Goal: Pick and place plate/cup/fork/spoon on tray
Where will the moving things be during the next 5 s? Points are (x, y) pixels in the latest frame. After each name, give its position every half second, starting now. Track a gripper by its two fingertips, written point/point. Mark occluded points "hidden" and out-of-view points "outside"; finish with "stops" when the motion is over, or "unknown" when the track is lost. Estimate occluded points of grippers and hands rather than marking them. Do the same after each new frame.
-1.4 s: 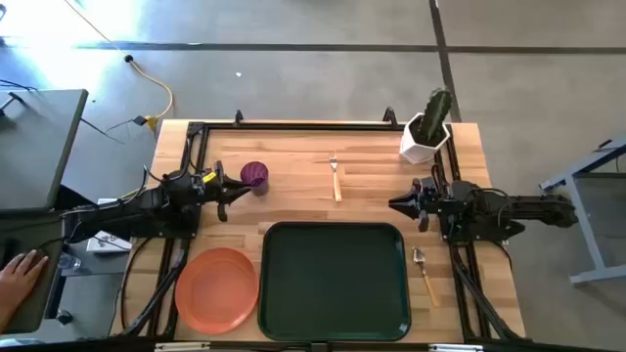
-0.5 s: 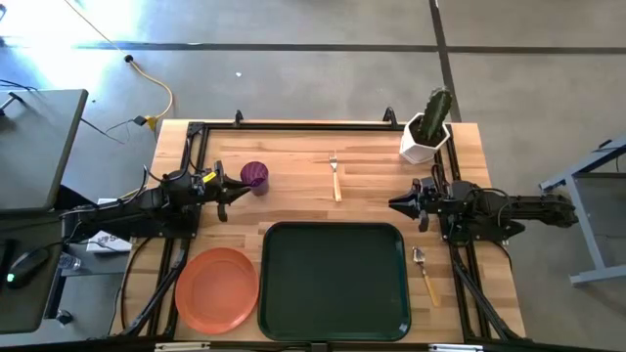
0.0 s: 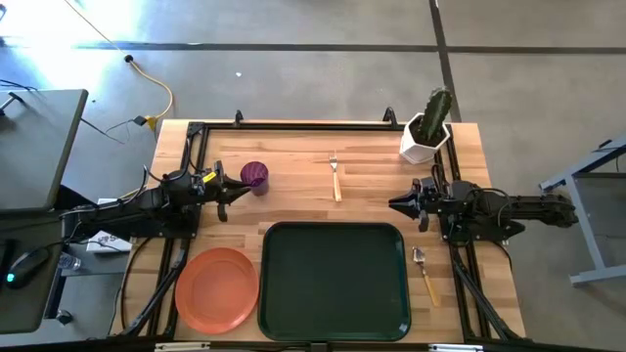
robot's left gripper: (251, 186)/(251, 190) (251, 186)/(251, 190) (251, 186)/(251, 190) (251, 186)/(251, 190) (251, 186)/(251, 190) (251, 186)/(251, 190) (251, 186)/(251, 189) (249, 180)/(249, 183) (244, 171)/(244, 174) (239, 164)/(240, 167) (239, 164)/(239, 168)

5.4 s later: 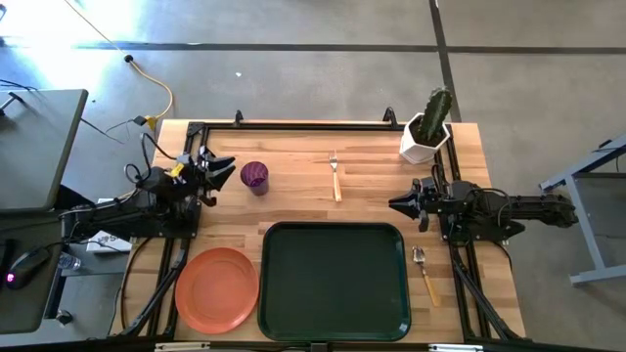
purple cup: (255, 178) (255, 178) (255, 178) (255, 178) (255, 178) (255, 178) (260, 178) (267, 186) (274, 203) (282, 220) (281, 226)
robot's left gripper: (236, 160)/(236, 167) (244, 156)/(247, 165) (256, 165)/(258, 173) (261, 176)/(263, 183) (262, 180)/(265, 187) (262, 183)/(264, 188) (263, 182)/(263, 183) (276, 184)/(276, 185) (281, 210)/(281, 210) (277, 233)/(277, 234) (282, 242)/(282, 242)

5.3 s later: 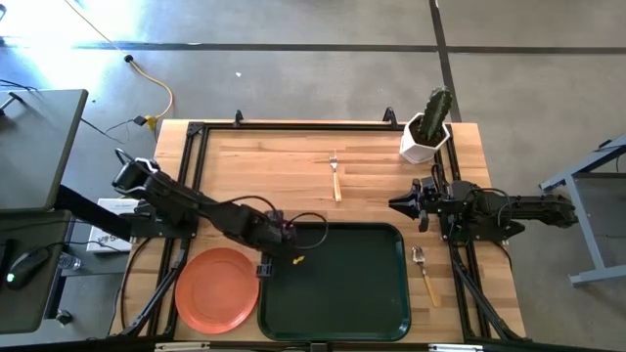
robot's left gripper: (283, 250)/(283, 250) (285, 252)/(285, 252) (285, 251)/(285, 254) (285, 251)/(285, 258) (283, 253)/(283, 260) (284, 239)/(284, 246) (299, 203)/(300, 211) (294, 176)/(295, 184) (291, 164)/(292, 172) (290, 153)/(292, 161) (289, 148)/(291, 157)
robot's right gripper: (389, 205)/(388, 202) (389, 205)/(388, 202) (389, 205)/(388, 202) (389, 205)/(388, 202) (389, 205)/(388, 202) (389, 205)/(388, 202) (389, 204)/(388, 202) (389, 201)/(389, 202) (411, 182)/(408, 182) (402, 200)/(403, 201) (401, 237)/(403, 237)

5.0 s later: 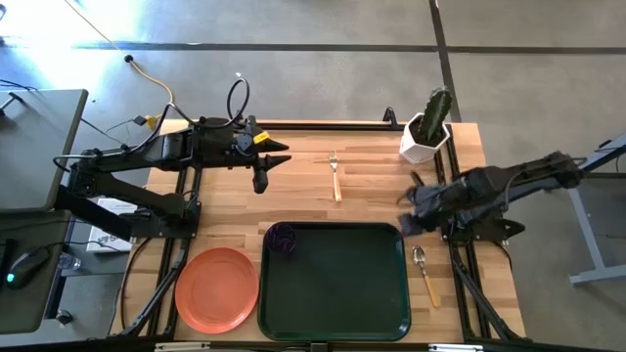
spoon with wooden handle: (425, 276) (425, 276) (425, 276) (425, 276) (425, 276) (425, 276) (425, 276) (422, 277) (422, 275) (423, 275) (416, 267)
robot's right gripper: (401, 237)/(403, 237) (420, 259)/(423, 258) (429, 275)/(434, 272) (431, 285)/(439, 278) (424, 286)/(432, 279) (425, 288)/(433, 282) (426, 291)/(434, 285) (427, 290)/(429, 289) (428, 288)/(430, 287) (429, 289)/(430, 289) (417, 285)/(418, 285)

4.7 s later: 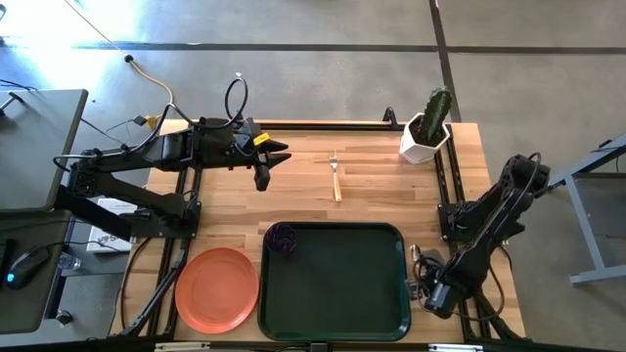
spoon with wooden handle: (423, 274) (411, 263) (398, 267) (392, 275) (392, 278) stops
robot's right gripper: (424, 289)/(425, 289) (410, 278)/(411, 278) (387, 280)/(388, 280) (387, 291)/(389, 291) (389, 291)/(391, 291) (389, 292)/(393, 292) (389, 294)/(393, 294) stops

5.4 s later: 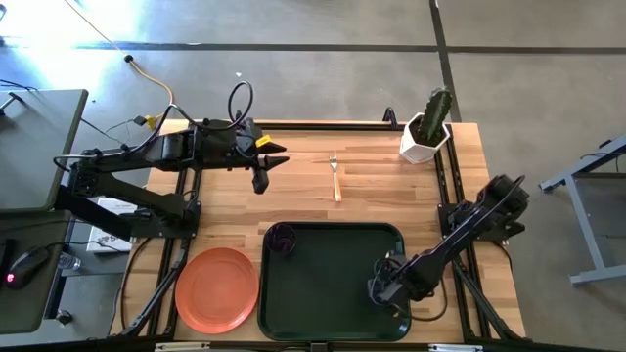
robot's left gripper: (287, 150)/(289, 158) (272, 145)/(274, 154) (236, 164)/(237, 172) (231, 202)/(232, 209) (231, 226)/(231, 233) (228, 238)/(227, 245) (232, 245)/(232, 252) (228, 243)/(228, 250) (219, 245)/(220, 251) stops
robot's right gripper: (388, 296)/(396, 296) (377, 273)/(384, 273) (368, 253)/(375, 253) (366, 248)/(373, 246) (364, 240)/(370, 236) (364, 216)/(370, 211) (361, 199)/(367, 194) stops

